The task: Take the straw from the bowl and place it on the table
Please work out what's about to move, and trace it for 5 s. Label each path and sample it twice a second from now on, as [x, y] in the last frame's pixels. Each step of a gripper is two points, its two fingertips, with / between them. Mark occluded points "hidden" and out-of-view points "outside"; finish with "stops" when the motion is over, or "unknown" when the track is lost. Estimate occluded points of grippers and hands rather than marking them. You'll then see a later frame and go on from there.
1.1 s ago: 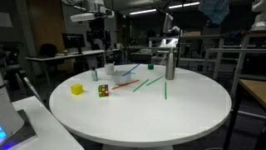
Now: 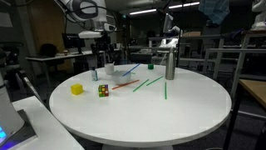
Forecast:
blue straw: [130, 71] [130, 71] [130, 71] [130, 71] [130, 71] [130, 71] [130, 71] [130, 71] [126, 69] [123, 65] [121, 66]
gripper: [110, 61]/[99, 61] [114, 63]/[103, 63] [123, 61]/[114, 60] [133, 61]/[125, 60] [141, 64]/[133, 64] [141, 65]/[134, 65] [140, 67]/[136, 67] [138, 67]/[138, 67] [136, 63]/[136, 63] [135, 57]/[135, 57] [134, 59]/[134, 59]

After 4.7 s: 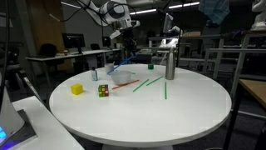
blue straw: [123, 64] [120, 67] [117, 70] [114, 73] [111, 75] [108, 78] [105, 82] [104, 86] [108, 87] [112, 91] [114, 97]
gripper: [135, 57]/[135, 57] [133, 60]/[133, 60] [133, 64]/[133, 64] [130, 68]/[129, 68] [128, 71]/[128, 71] [127, 75]/[127, 75] [123, 81]/[123, 81] [122, 84]/[122, 84] [126, 85]/[126, 85] [129, 89]/[129, 89] [131, 92]/[131, 92]

